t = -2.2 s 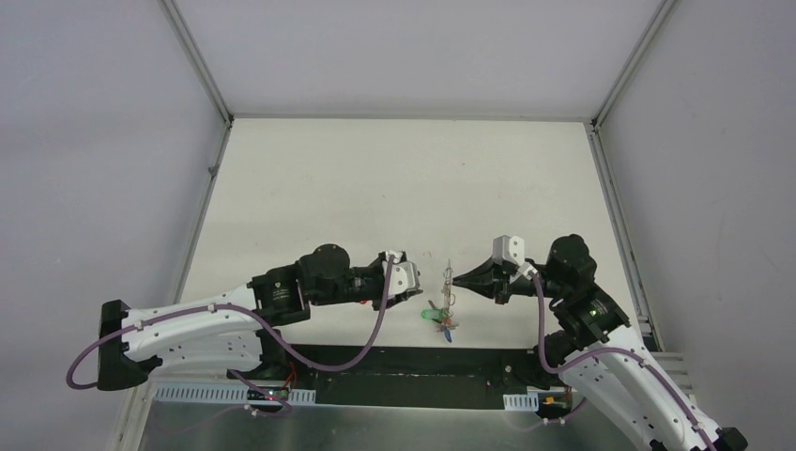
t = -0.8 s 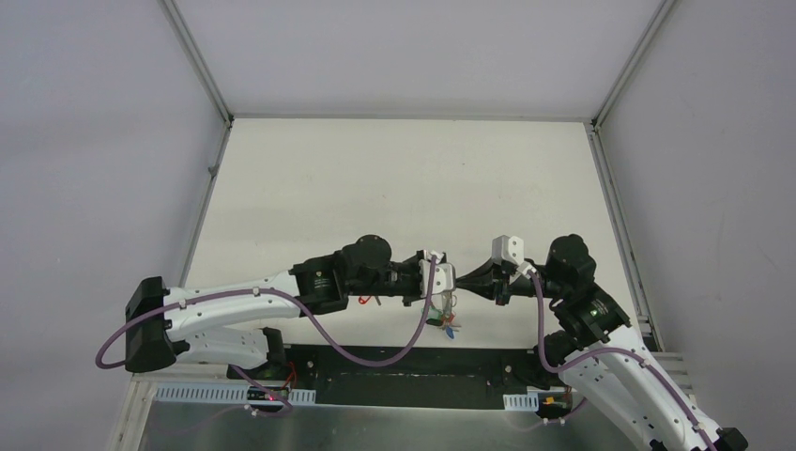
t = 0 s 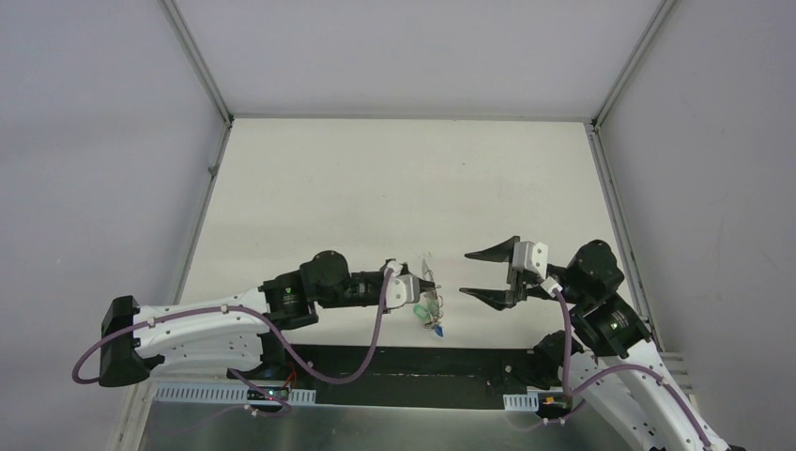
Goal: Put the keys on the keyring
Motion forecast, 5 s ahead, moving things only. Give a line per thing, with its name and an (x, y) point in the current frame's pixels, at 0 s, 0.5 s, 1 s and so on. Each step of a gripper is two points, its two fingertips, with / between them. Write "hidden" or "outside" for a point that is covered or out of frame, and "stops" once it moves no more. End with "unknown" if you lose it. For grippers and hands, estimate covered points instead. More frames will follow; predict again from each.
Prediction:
metal keyring holder with green and blue tagged keys: (430, 299) (427, 305) (429, 300) (437, 303) (433, 303) (433, 302) (434, 301) (434, 300) (434, 300) (421, 300) (368, 292)
robot's left gripper: (438, 284)/(438, 284) (430, 289)/(430, 289) (434, 278)/(434, 278) (443, 283)/(443, 283) (442, 284)/(442, 284) (441, 284)/(441, 284) (434, 270)/(436, 282) (438, 275)/(440, 284) (441, 282)/(441, 282) (426, 280)/(426, 280) (371, 274)/(371, 274)
robot's right gripper: (458, 286)/(463, 256) (458, 287)/(463, 254) (451, 283)/(451, 271) (445, 287)/(444, 276) (438, 286)/(438, 285) (437, 285)/(437, 285) (439, 284)/(439, 284) (440, 285)/(440, 285) (440, 284)/(440, 284) (438, 287)/(443, 245) (426, 227)/(452, 212)

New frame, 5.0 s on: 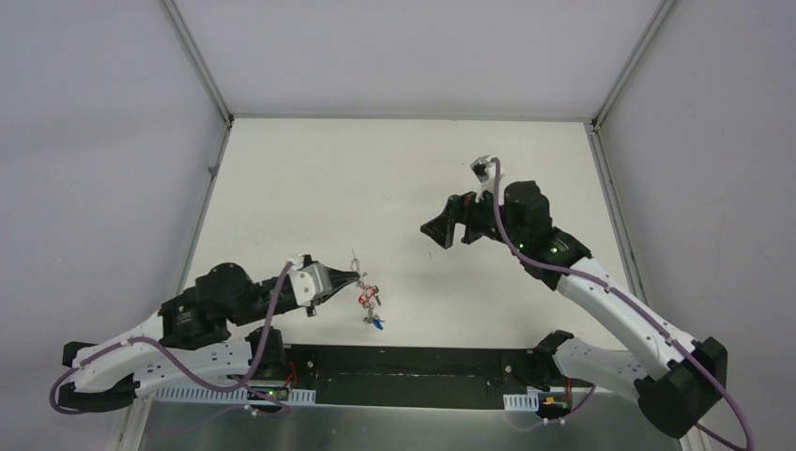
metal keyring holder with green and blue tagged keys: (364, 292) (332, 294) (330, 304) (327, 307) (332, 310) (364, 306) (395, 303) (405, 313) stops
key with red tag: (369, 295) (369, 295) (369, 295) (369, 295) (373, 290) (406, 264) (439, 269) (435, 297) (425, 302) (419, 306) (417, 313)
robot's left gripper: (361, 273)/(361, 273) (327, 278)/(327, 278) (322, 287)/(322, 287) (322, 295)/(322, 295) (329, 294)/(329, 294) (362, 286)/(362, 286) (399, 287)/(399, 287) (408, 298)/(408, 298) (411, 300)/(411, 300) stops
robot's right gripper: (422, 227)/(447, 215) (387, 274)/(402, 264) (363, 290)/(372, 281) (369, 288)/(370, 286) (374, 281)/(374, 281) (414, 248)/(414, 248) (441, 263)/(441, 263) (437, 292)/(437, 292) (425, 301)/(425, 301) (417, 298)/(417, 298) (415, 308)/(415, 308)

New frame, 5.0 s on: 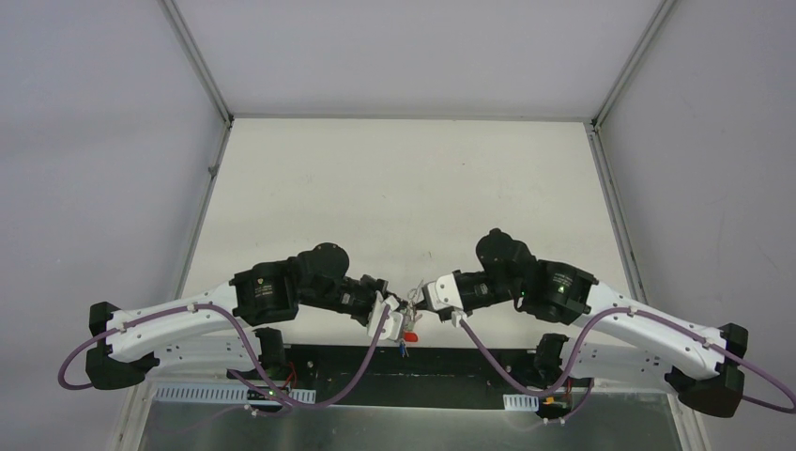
robot's left gripper: (412, 304)/(412, 304) (414, 305)/(414, 305) (414, 305)/(414, 305) (416, 302)/(416, 302) (422, 294)/(422, 294) (422, 291)/(422, 291) (420, 290)/(420, 290) (420, 290)/(420, 290) (420, 290)/(420, 290) (419, 291)/(419, 291) (415, 287)/(416, 300)
robot's right gripper: (415, 307)/(415, 307) (418, 310)/(418, 310) (417, 312)/(417, 312) (424, 314)/(420, 292) (420, 305)/(420, 291) (419, 294)/(419, 293) (421, 293)/(422, 285) (425, 302)/(426, 289) (420, 300)/(420, 293) (418, 295)/(418, 294) (425, 291)/(425, 291)

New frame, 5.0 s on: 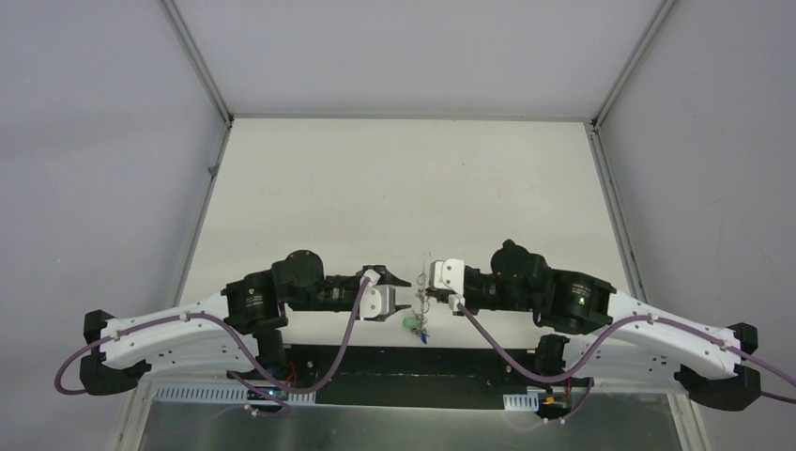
metal keyring holder with green and blue tagged keys: (420, 308) (430, 322) (426, 318) (425, 316) (425, 319) (423, 317) (420, 310) (423, 305) (423, 303) (425, 307) (427, 313)
key with red tag: (424, 299) (436, 313) (435, 315) (434, 315) (434, 315) (432, 310) (428, 301) (430, 293) (429, 296) (432, 299) (437, 301)
robot's left gripper: (414, 287)/(415, 301) (415, 290)/(415, 304) (426, 291)/(427, 302) (431, 293)/(432, 304) (434, 297)/(434, 300) (435, 297)/(435, 297) (427, 293)/(427, 293) (426, 286)/(426, 286) (426, 285)/(426, 285) (425, 286)/(425, 286) (412, 277)/(414, 289)
robot's right gripper: (426, 292)/(426, 291) (436, 303)/(436, 303) (433, 304)/(433, 304) (433, 304)/(433, 304) (432, 303)/(432, 303) (432, 303)/(432, 301) (440, 294)/(441, 274) (433, 288)/(434, 275) (427, 292)/(427, 285) (426, 290)/(426, 290) (431, 292)/(431, 292)

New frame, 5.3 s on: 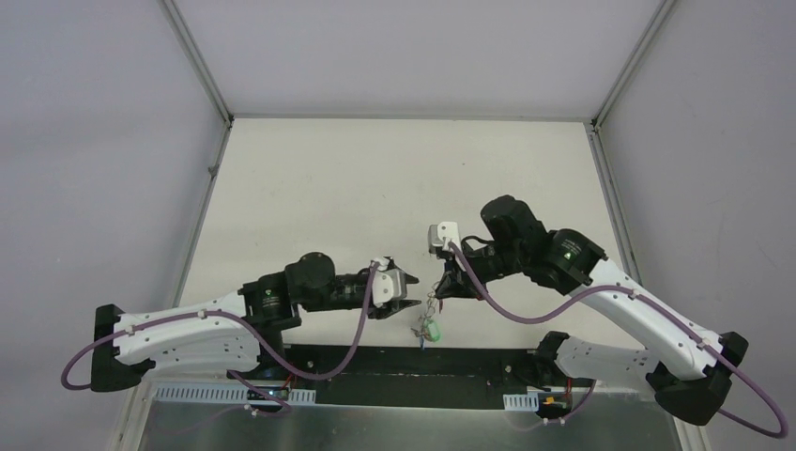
robot's left gripper: (422, 282)/(424, 296) (436, 290)/(436, 301) (437, 290)/(437, 294) (441, 294)/(441, 294) (436, 292)/(436, 292) (428, 290)/(428, 290) stops
robot's right gripper: (436, 294)/(436, 294) (439, 296)/(439, 296) (439, 296)/(439, 296) (439, 296)/(439, 296) (440, 301)/(440, 280) (440, 298)/(440, 277) (435, 291)/(435, 289) (435, 293)/(435, 293) (436, 298)/(436, 295) (438, 297)/(436, 286) (429, 292)/(428, 285)

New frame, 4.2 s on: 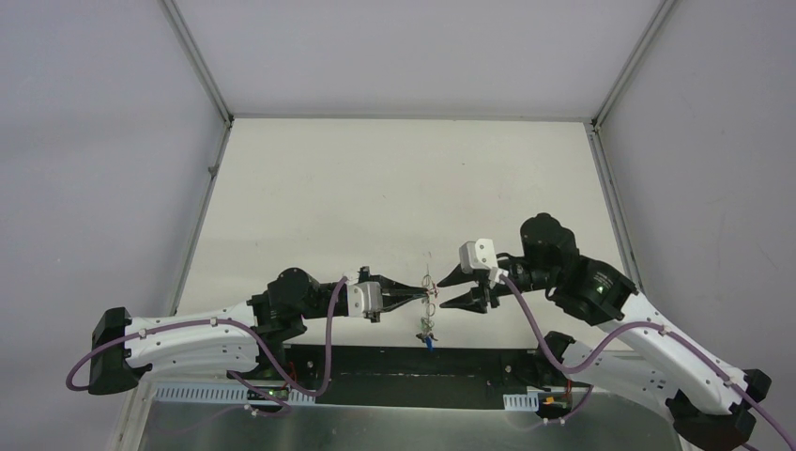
key with red tag: (434, 292) (433, 292) (432, 296) (435, 298) (438, 303) (439, 309) (438, 306) stops
robot's left gripper: (428, 291)/(428, 291) (428, 291)/(428, 291) (428, 290)/(428, 290) (422, 283)/(423, 293) (433, 287)/(433, 299) (440, 303)/(440, 303) (439, 303)/(439, 303) (432, 297)/(432, 297) stops
robot's right gripper: (439, 304)/(437, 287) (432, 295)/(431, 284) (428, 291)/(428, 290) (432, 291)/(432, 291) (436, 301)/(436, 301) (438, 304)/(438, 304) (437, 305)/(436, 294) (442, 302)/(440, 278) (442, 304)/(439, 289) (438, 299)/(438, 299) (442, 311)/(438, 293)

